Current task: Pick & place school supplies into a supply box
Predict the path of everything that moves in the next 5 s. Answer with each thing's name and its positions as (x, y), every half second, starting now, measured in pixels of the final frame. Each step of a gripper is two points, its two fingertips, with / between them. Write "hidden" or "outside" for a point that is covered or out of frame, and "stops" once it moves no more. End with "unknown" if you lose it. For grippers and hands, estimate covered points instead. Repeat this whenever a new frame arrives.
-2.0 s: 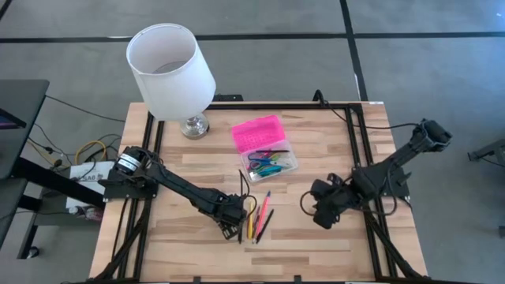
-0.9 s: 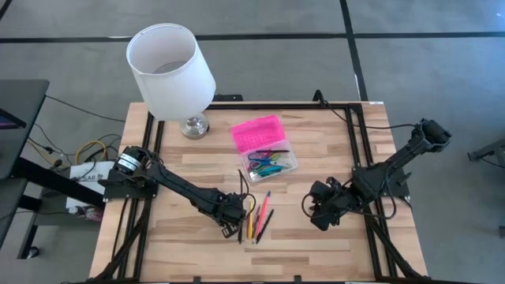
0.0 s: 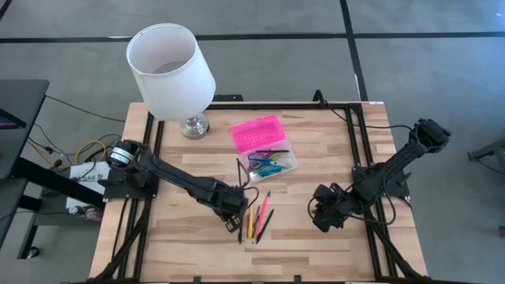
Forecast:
black pen: (265, 226) (265, 226) (265, 226) (265, 226) (265, 226) (265, 226) (265, 226) (265, 226) (265, 226) (267, 224) (281, 221)
teal pen: hidden hidden (261, 164) (269, 166) stops
robot's left gripper: (231, 213)/(231, 214) (258, 175)/(258, 176) (262, 158)/(262, 159) (257, 161)/(260, 166) (247, 183)/(249, 188) (234, 196)/(237, 201) (217, 207)/(220, 211) (208, 213)/(212, 217) (207, 213)/(211, 217) (205, 211)/(209, 215) (205, 208)/(209, 212)
robot's right gripper: (313, 212)/(315, 207) (311, 210)/(314, 205) (309, 211)/(312, 207) (304, 216)/(305, 211) (288, 213)/(287, 206) (282, 220)/(279, 214) (272, 226)/(268, 221) (269, 225)/(265, 220) (269, 225)/(265, 221) (276, 223)/(275, 222) (290, 222)/(289, 221)

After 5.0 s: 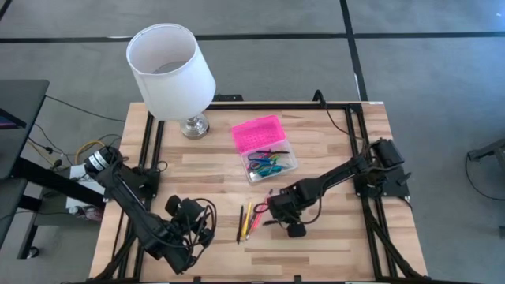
black pen: (281, 221) hidden hidden hidden hidden hidden (277, 154) (273, 154) stops
robot's left gripper: (205, 208)/(209, 212) (205, 198)/(210, 202) (207, 193)/(211, 197) (207, 193)/(211, 197) (207, 191)/(212, 195) (210, 191)/(214, 195) (211, 191)/(216, 195) (211, 191)/(216, 194) (228, 208)/(232, 211) (237, 208)/(241, 211) (238, 207)/(245, 211)
robot's right gripper: (290, 222)/(289, 221) (308, 224)/(308, 222) (307, 225)/(308, 223) (306, 222)/(307, 221) (302, 207)/(302, 206) (286, 164)/(286, 164) (281, 160)/(281, 159) (279, 160)/(280, 156) (280, 159)/(281, 152) (303, 165)/(303, 158) (321, 179)/(321, 171)

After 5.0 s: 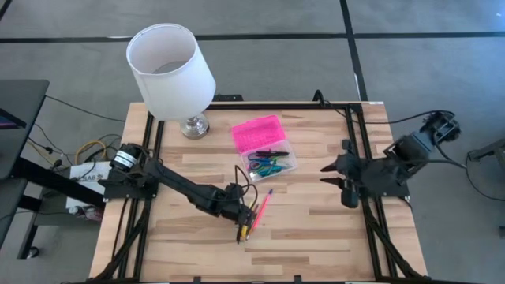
black pen: (240, 225) (240, 225) (240, 225) (239, 225) (237, 228) (225, 229) (217, 229) stops
robot's left gripper: (238, 207)/(245, 211) (238, 210)/(246, 214) (236, 211)/(242, 214) (235, 215)/(240, 217) (231, 220)/(235, 222) (217, 222)/(221, 225) (213, 221)/(218, 224) (214, 230)/(219, 232) (215, 231)/(220, 232) (215, 231)/(220, 233) (219, 225)/(221, 227)

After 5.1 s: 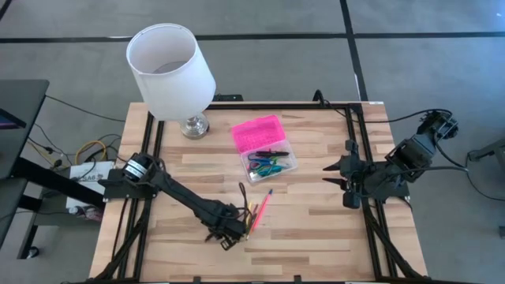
black pen: (219, 228) (222, 216) (225, 209) (226, 207) (226, 206) (234, 197) (247, 180) (261, 162) (268, 154) stops
robot's left gripper: (220, 223)/(222, 226) (221, 211)/(222, 213) (224, 203)/(225, 206) (226, 200)/(226, 203) (225, 202)/(226, 204) (233, 196)/(234, 198) (253, 169)/(253, 171) (270, 150)/(270, 152) (269, 157)/(269, 158) (264, 156)/(266, 163) (258, 162)/(259, 170)
robot's right gripper: (323, 178)/(324, 171) (323, 179)/(323, 171) (322, 182)/(322, 174) (317, 192)/(317, 184) (315, 197)/(315, 189) (317, 200)/(317, 192) (318, 201)/(318, 193) (316, 198)/(317, 190) (314, 195)/(315, 188) (313, 193)/(315, 185) (284, 203)/(283, 195)

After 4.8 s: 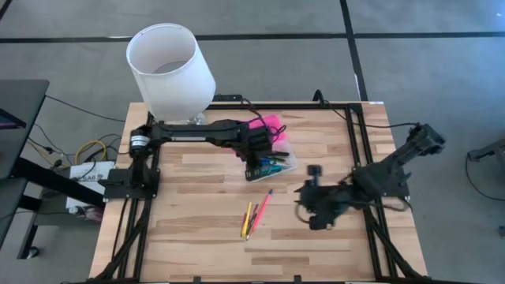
pink mechanical pencil: (260, 214) (260, 214) (260, 214) (263, 213) (267, 212) (269, 206) (278, 208) (281, 206) (282, 207) (277, 195) (273, 171)
robot's left gripper: (259, 160)/(261, 167) (247, 167)/(249, 176) (226, 180)/(230, 190) (214, 192)/(220, 202) (213, 193)/(218, 203) (213, 193)/(218, 203) (212, 189)/(217, 199) (212, 183)/(218, 193) (210, 181)/(216, 190) (210, 178)/(216, 187) (212, 172)/(218, 181)
robot's right gripper: (296, 199)/(295, 191) (273, 209)/(270, 202) (269, 205)/(265, 200) (270, 205)/(266, 200) (272, 202)/(269, 198) (283, 200)/(282, 199) (294, 205)/(293, 204) (293, 207)/(293, 205) (292, 206)/(292, 206) (290, 202)/(290, 202) (284, 173)/(284, 173)

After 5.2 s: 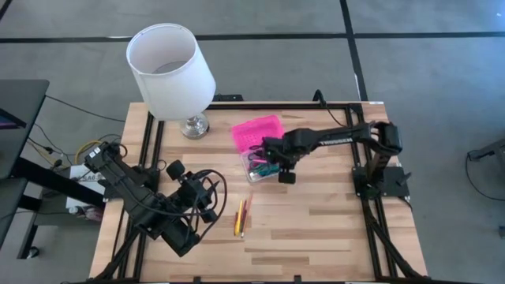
orange pencil: (247, 215) (247, 215) (247, 215) (247, 215) (247, 215) (247, 215) (247, 215) (247, 215) (248, 215) (254, 216) (259, 217)
robot's left gripper: (212, 172)/(218, 180) (213, 168)/(219, 177) (212, 171)/(218, 179) (231, 195)/(237, 202) (233, 206)/(239, 212) (231, 205)/(237, 208) (236, 215)/(242, 218) (231, 215)/(237, 218) (234, 216)/(239, 218) (233, 216)/(237, 218) (236, 218)/(241, 221)
robot's right gripper: (284, 166)/(284, 166) (280, 161)/(280, 160) (280, 161)/(281, 156) (284, 162)/(284, 156) (302, 173)/(301, 166) (313, 184)/(312, 177) (316, 187)/(315, 179) stops

